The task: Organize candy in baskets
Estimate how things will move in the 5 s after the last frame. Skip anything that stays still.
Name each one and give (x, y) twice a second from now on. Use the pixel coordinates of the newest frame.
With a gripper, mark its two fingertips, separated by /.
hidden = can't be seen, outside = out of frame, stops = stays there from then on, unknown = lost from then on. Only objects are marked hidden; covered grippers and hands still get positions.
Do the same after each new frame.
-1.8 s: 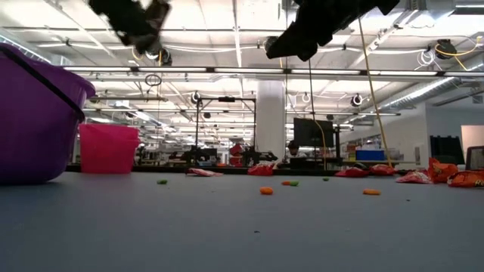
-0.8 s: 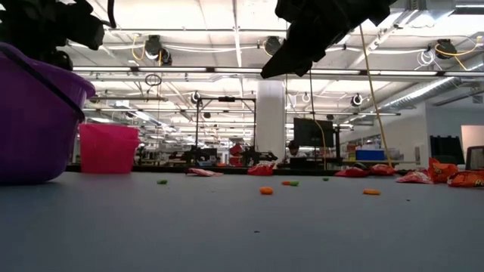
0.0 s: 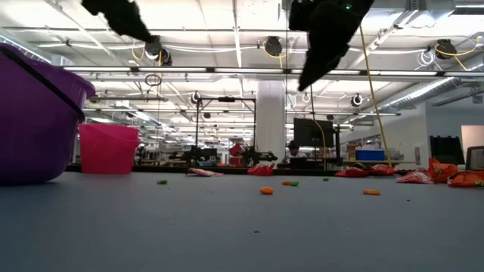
orange Reese's candy packet: (442, 171) (442, 171) (442, 171) (442, 172) (441, 173) (441, 173) (409, 165) (331, 135) (256, 76) (234, 51) (231, 36)
robot's left gripper: (152, 42)/(144, 31) (193, 42)/(187, 34) (198, 57)/(193, 52) (195, 64)/(189, 60) (195, 63)/(189, 59) (195, 63)/(189, 59) (196, 60)/(191, 55) (212, 80)/(212, 74) (223, 78)/(227, 65) (228, 63)/(229, 47) (230, 43)/(228, 33)
robot's right gripper: (302, 84)/(301, 91) (374, 120)/(373, 119) (410, 146)/(415, 140) (436, 159)/(445, 151) (442, 171)/(451, 164) (443, 173)/(444, 172) (408, 159)/(408, 159) (339, 140)/(339, 140) (255, 74)/(255, 74) (237, 48)/(237, 48) (232, 35)/(232, 36)

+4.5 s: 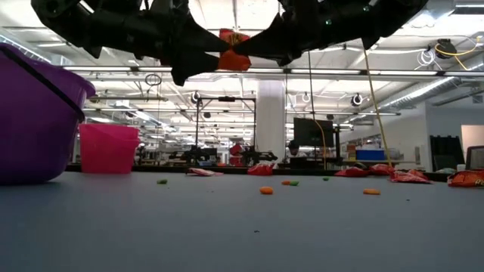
orange Reese's candy packet: (234, 51) (231, 36) (215, 50) (180, 71) (141, 94) (110, 113) hidden hidden hidden hidden hidden
robot's left gripper: (228, 63)/(229, 47) (230, 43)/(228, 33) (220, 51)/(219, 49) (168, 74)/(169, 74) (124, 94)/(125, 95) (108, 116)/(110, 118) (111, 100)/(119, 104) (162, 68)/(167, 63) (187, 73)/(190, 65) (199, 94)/(203, 88) (199, 98)/(203, 92)
robot's right gripper: (237, 48)/(237, 48) (232, 35)/(232, 36) (245, 30)/(245, 38) (260, 51)/(259, 57) (255, 77)/(255, 82) (255, 77)/(255, 82) (255, 77)/(255, 82) (257, 77)/(258, 82) (313, 116)/(317, 119) (365, 143)/(372, 139) (403, 167)/(409, 161)

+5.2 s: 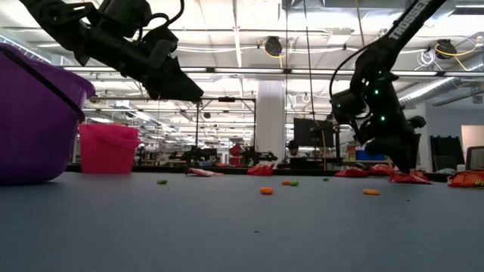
small red wrapped candy: (414, 175) (405, 166) (382, 151) (308, 113) (255, 81) (230, 60) (224, 51) (225, 51) (204, 65) (153, 82) (122, 102)
robot's left gripper: (199, 98)/(203, 92) (199, 98)/(203, 92) (200, 95)/(204, 88) (201, 93)/(205, 86) (213, 80)/(214, 67) (225, 65)/(223, 48) (226, 57)/(224, 39) (225, 51)/(224, 46) (207, 65)/(207, 62) (151, 82)/(153, 82) (112, 101)/(114, 103)
robot's right gripper: (411, 174)/(416, 168) (421, 178)/(421, 177) (381, 153)/(381, 153) (303, 113)/(303, 113) (252, 78)/(252, 77) (230, 62)/(230, 62) (224, 48)/(224, 48) (224, 48)/(225, 48) (257, 44)/(255, 48) (266, 80)/(264, 83) (265, 83)/(263, 86)

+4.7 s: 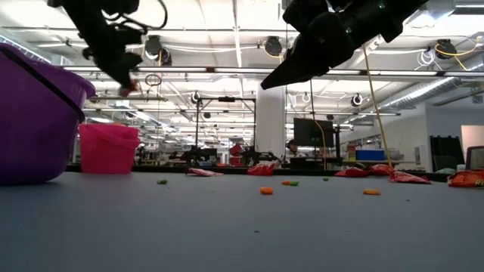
small red wrapped candy: (129, 88) (118, 112) (112, 124) stops
long orange Reese's packet: (468, 179) (468, 179) (468, 179) (468, 179) (468, 179) (468, 179) (468, 179) (468, 179) (466, 177) (391, 157) (300, 114)
robot's left gripper: (130, 87)/(132, 88) (115, 114)/(118, 116) (109, 117)/(115, 122) (152, 88)/(159, 86) (194, 66)/(196, 59) (207, 82)/(208, 75) (210, 85)/(210, 77) (208, 88)/(209, 81) stops
robot's right gripper: (265, 83)/(263, 86) (265, 83)/(263, 86) (266, 84)/(264, 87) (265, 83)/(263, 86) (307, 96)/(306, 103) (407, 138)/(404, 138) (464, 154)/(457, 148) outside/(482, 167) outside (409, 160)/(409, 160) (287, 116)/(287, 116)

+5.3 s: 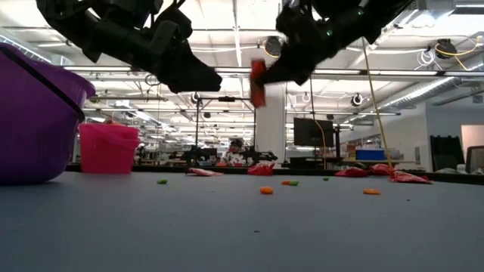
long orange Reese's packet: (258, 83) (234, 60) (228, 53) (211, 51) (173, 66) (135, 95) (119, 118) (120, 120) stops
robot's left gripper: (220, 87)/(221, 79) (229, 79)/(231, 70) (230, 75)/(231, 73) (218, 73)/(219, 72) (166, 82)/(167, 82) (121, 104)/(123, 105) (102, 130)/(104, 130) (100, 130)/(104, 132) (116, 106)/(123, 109) (172, 83)/(176, 80) (206, 77)/(207, 70)
robot's right gripper: (257, 83)/(257, 83) (233, 59)/(233, 60) (228, 52)/(228, 54) (248, 34)/(248, 45) (265, 58)/(263, 67) (267, 62)/(265, 70) (267, 61)/(265, 70) (267, 61)/(265, 70) (270, 65)/(268, 74) (271, 67)/(270, 77) (323, 110)/(325, 117)

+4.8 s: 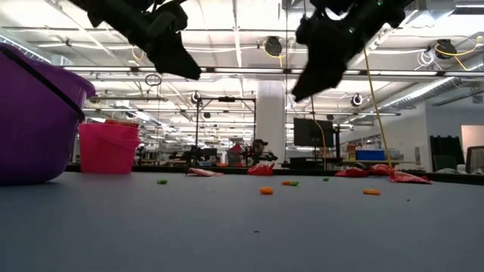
orange and yellow candy packet: hidden hidden hidden hidden (450, 169) (324, 126) (264, 94) (230, 78) (219, 74) (195, 82) (148, 94)
robot's left gripper: (198, 77)/(200, 71) (209, 74)/(208, 67) (208, 73)/(206, 65) (209, 73)/(207, 65) (209, 73)/(207, 66) (213, 72)/(211, 64) (228, 78)/(228, 67) (230, 73)/(230, 62) (229, 71)/(229, 66) (202, 74)/(204, 72) (147, 81)/(151, 82)
robot's right gripper: (293, 93)/(296, 100) (403, 126)/(402, 134) outside outside outside (308, 121)/(307, 121) (246, 95)/(247, 94) (222, 78)/(223, 78) (218, 78)/(222, 79) (268, 92)/(267, 92) (272, 102)/(271, 100)

